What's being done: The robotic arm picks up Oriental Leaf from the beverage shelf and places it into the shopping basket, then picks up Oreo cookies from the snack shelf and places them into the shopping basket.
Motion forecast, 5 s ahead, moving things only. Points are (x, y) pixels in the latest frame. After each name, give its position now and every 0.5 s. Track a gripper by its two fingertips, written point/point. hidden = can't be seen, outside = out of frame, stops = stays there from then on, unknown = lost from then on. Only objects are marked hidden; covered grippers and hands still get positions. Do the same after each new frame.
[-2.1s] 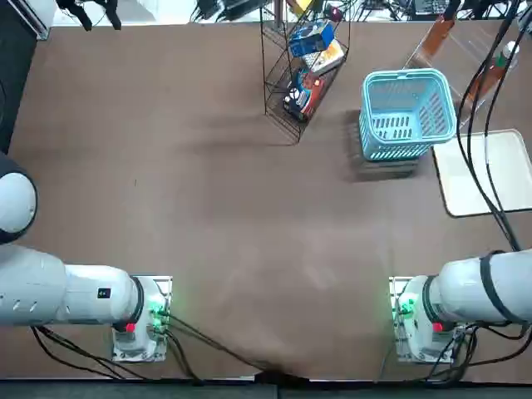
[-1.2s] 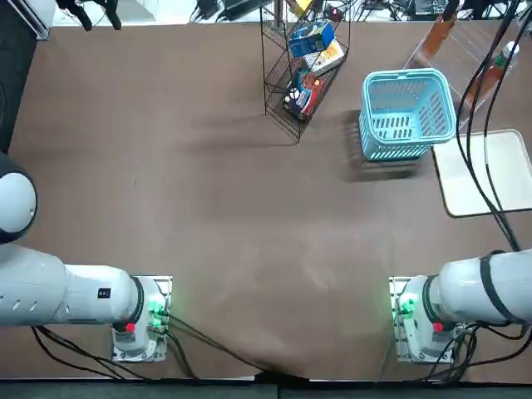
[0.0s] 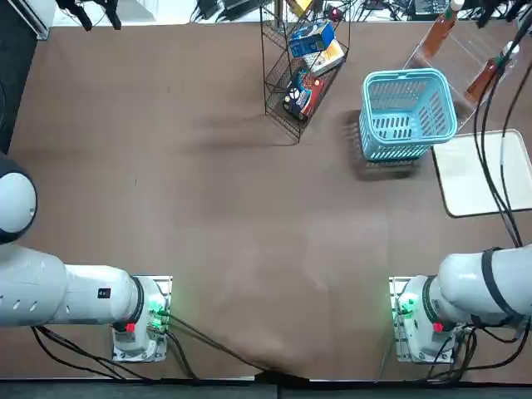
right gripper: (480, 26)/(509, 21) (510, 23)/(530, 22) (518, 26)/(530, 29) (513, 31)/(526, 36) (505, 43)/(518, 48) (497, 54)/(510, 59) (493, 63)/(505, 66) stops

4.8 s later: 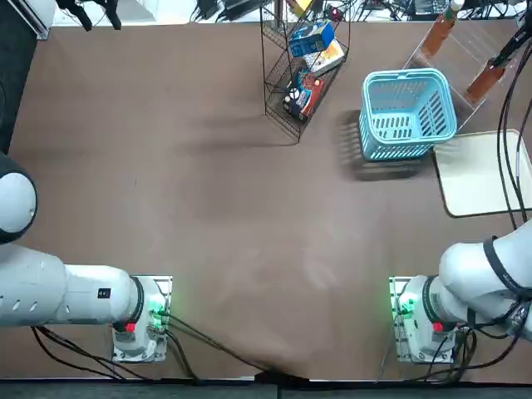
tea bottle with white cap: (490, 74) (490, 74) (495, 63) (499, 54) (503, 47) (481, 48) (461, 62) (443, 79) (425, 95) (417, 109) (412, 118)
right gripper: (494, 66)/(502, 67) (494, 65)/(502, 67) (501, 53)/(509, 55) (506, 41)/(515, 43) (511, 30)/(521, 32) (488, 27)/(500, 28) (466, 43)/(479, 44) (447, 61)/(460, 63) (428, 80)/(440, 82) (419, 96)/(433, 97) (413, 106)/(429, 108)

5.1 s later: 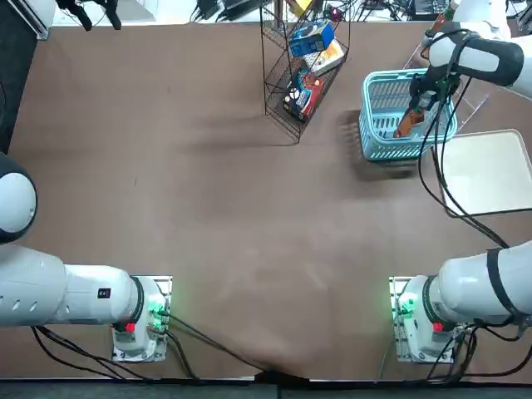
right gripper: (412, 107)/(428, 109) (417, 89)/(440, 90) (419, 72)/(445, 72) (404, 63)/(429, 60) (385, 56)/(406, 46) (364, 52)/(380, 36) (351, 54)/(364, 36) (346, 57)/(361, 37) (342, 59)/(355, 36) (337, 59)/(348, 37) (332, 54)/(344, 32)

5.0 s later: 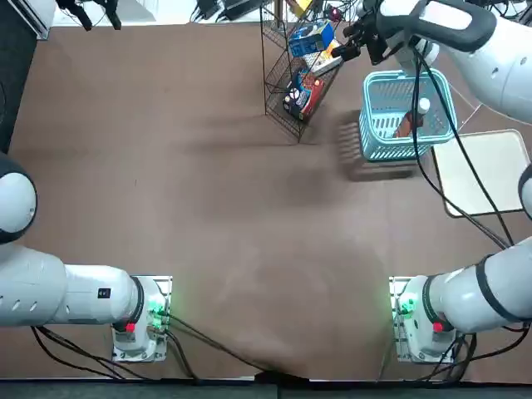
blue Oreo box: (311, 38) (311, 38) (311, 38) (311, 38) (311, 38) (311, 37) (311, 37) (311, 37) (312, 35) (312, 31) (316, 28)
right gripper: (332, 54)/(344, 32) (327, 52)/(339, 31) (325, 48)/(336, 27) (322, 45)/(333, 24) (320, 43)/(331, 21) (318, 44)/(327, 22) (317, 45)/(324, 26) (317, 44)/(323, 29) (317, 42)/(323, 29) (317, 37)/(323, 24) (321, 33)/(328, 21)

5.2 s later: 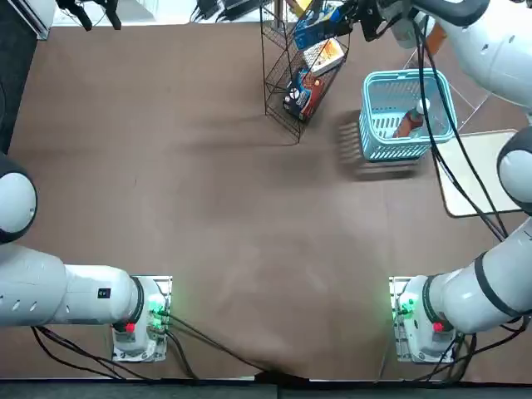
blue Oreo box: (318, 27) (343, 37) (367, 47) (391, 57) (412, 74) (418, 82) (409, 94) (400, 105) (392, 110) (389, 115) (389, 116)
right gripper: (325, 31)/(331, 19) (351, 38)/(355, 26) (377, 45)/(378, 33) (403, 52)/(402, 40) (420, 63)/(419, 56) (418, 68)/(428, 68) (408, 77)/(423, 76) (399, 87)/(417, 84) (390, 93)/(408, 89) (385, 101)/(405, 96) (384, 99)/(406, 96)

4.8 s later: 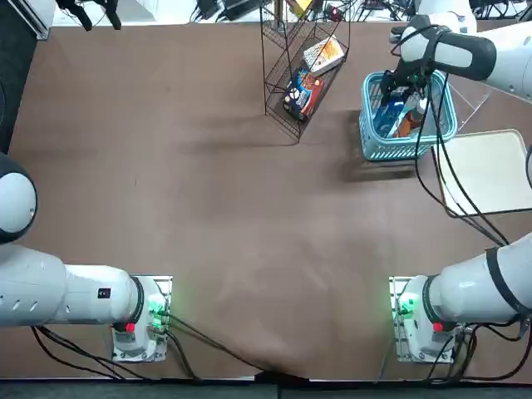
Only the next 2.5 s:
right gripper: (383, 104)/(406, 99) (385, 95)/(407, 93) (406, 66)/(432, 65) (432, 51)/(462, 52) (457, 42)/(488, 44) (459, 42)/(490, 44)

